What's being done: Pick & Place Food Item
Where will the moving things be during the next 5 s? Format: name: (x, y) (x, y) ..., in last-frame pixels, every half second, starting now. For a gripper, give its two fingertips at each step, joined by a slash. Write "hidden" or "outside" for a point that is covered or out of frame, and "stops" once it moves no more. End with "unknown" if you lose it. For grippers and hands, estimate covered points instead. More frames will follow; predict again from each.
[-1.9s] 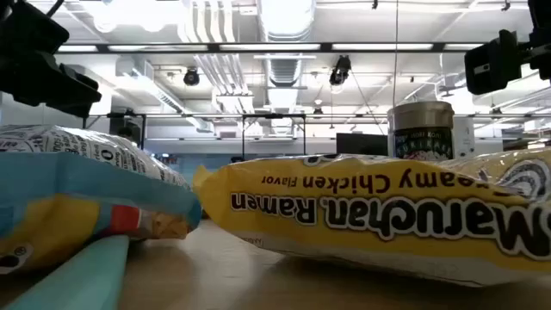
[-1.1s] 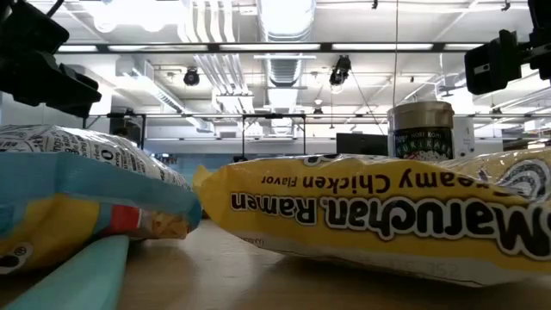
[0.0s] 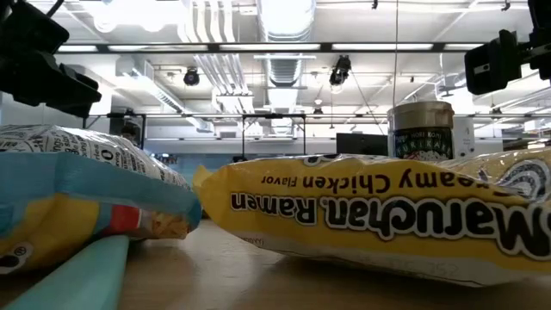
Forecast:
robot's left gripper: (99, 100)/(99, 100) (99, 100)/(99, 100) (99, 100)/(99, 100) (99, 100)/(99, 100) (110, 22)/(109, 21) (113, 11)/(113, 11) (116, 16)/(116, 15) (124, 27)/(123, 26) stops
robot's right gripper: outside/(506, 33) outside/(506, 33) outside/(505, 31) outside/(479, 28) outside/(450, 34) (442, 54)/(428, 80) (484, 101)/(476, 115) outside/(532, 149) outside outside outside

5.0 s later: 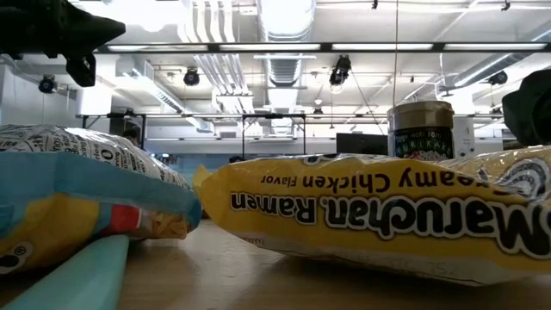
small yellow snack packet: hidden hidden (499, 150) hidden hidden hidden hidden (480, 177) (455, 113) (416, 69) (375, 92)
robot's right gripper: outside (546, 154)/(546, 154) (499, 95)/(499, 95) (498, 89)/(498, 90) (494, 122)/(465, 110) (492, 186)/(452, 150) (476, 201)/(448, 170) (466, 174)/(466, 174) (448, 86)/(448, 86) (413, 42)/(413, 42) (357, 76)/(357, 76)

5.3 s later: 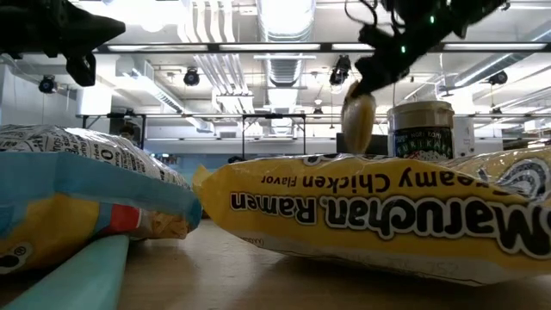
small yellow snack packet: (358, 120) (362, 144) (358, 158) hidden hidden hidden hidden hidden hidden hidden hidden
robot's left gripper: (124, 26)/(124, 26) (124, 26)/(124, 26) (124, 27)/(124, 26) (124, 27)/(124, 27) (124, 27)/(124, 27) (124, 27)/(124, 27) (124, 27)/(124, 27) (124, 27)/(124, 26) (124, 24)/(124, 24) (122, 16)/(122, 16) (119, 4)/(119, 4)
robot's right gripper: (352, 101)/(352, 101) (359, 128)/(359, 128) (347, 159)/(347, 159) (346, 168)/(346, 168) (348, 166)/(348, 166) (341, 165)/(349, 165) (349, 150)/(361, 152) (367, 87)/(368, 104) (397, 44)/(385, 70) (405, 68)/(399, 79) (395, 44)/(399, 63)

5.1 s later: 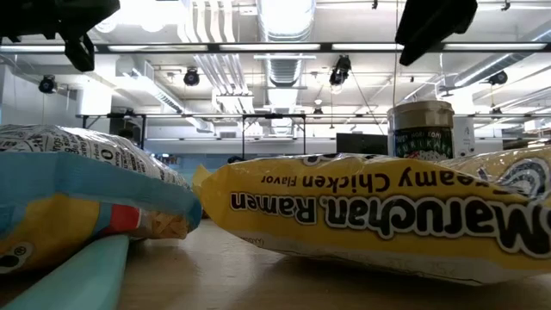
furikake seasoning jar: (421, 160) (421, 160) (421, 160) (421, 160) (421, 160) (421, 160) (421, 160) (424, 160) (392, 110) (337, 93) (323, 125)
robot's left gripper: (119, 4)/(119, 4) (118, 2)/(118, 2) (118, 3)/(118, 2) (118, 3)/(118, 3) (118, 3)/(118, 3) (118, 3)/(118, 3) (118, 3)/(118, 3) (118, 3)/(118, 3) (118, 2)/(118, 2) (118, 0)/(117, 0) outside
robot's right gripper: (400, 46)/(404, 65) (402, 63)/(408, 83) (409, 69)/(410, 93) (429, 125)/(418, 129) (428, 125)/(416, 129) (405, 126)/(399, 130) (408, 130)/(403, 132) (409, 126)/(406, 129) (372, 80)/(377, 89) (323, 72)/(337, 77) (308, 106)/(323, 111)

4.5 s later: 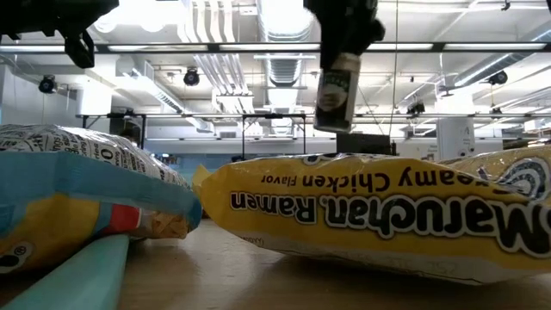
furikake seasoning jar: (337, 93) (323, 125) (321, 151) (321, 166) stops
robot's left gripper: (118, 0)/(117, 0) outside outside outside stops
robot's right gripper: (323, 72)/(337, 77) (308, 106)/(323, 111) (310, 146)/(322, 147) (302, 155)/(314, 155) (303, 159)/(315, 158) (300, 162)/(317, 161) (310, 138)/(326, 138) (354, 92)/(379, 97) (436, 106)/(465, 103) (460, 155)/(496, 155) (488, 200)/(528, 199)

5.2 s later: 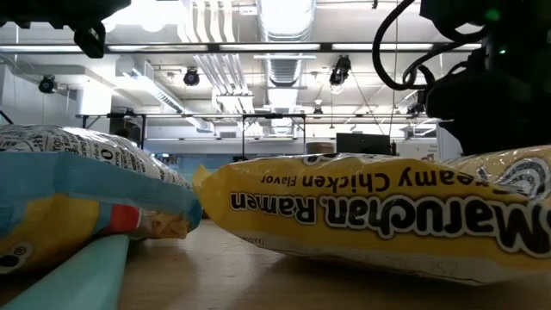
metal spoon: hidden hidden hidden hidden hidden (425, 165) (322, 69) (275, 45) (269, 32) (265, 24) (259, 13)
robot's left gripper: outside outside outside outside outside (148, 3)/outside (199, 32)/(201, 12) (244, 36)/(246, 17) (259, 16)/outside outside outside
robot's right gripper: (488, 203)/(529, 201) (495, 212)/(532, 208) (499, 224)/(520, 225) (518, 229)/(523, 229) (497, 208)/(498, 208) (423, 162)/(423, 162) (312, 66)/(312, 67) (265, 34)/(265, 34) (260, 20)/(261, 20) (255, 10)/(256, 10) outside

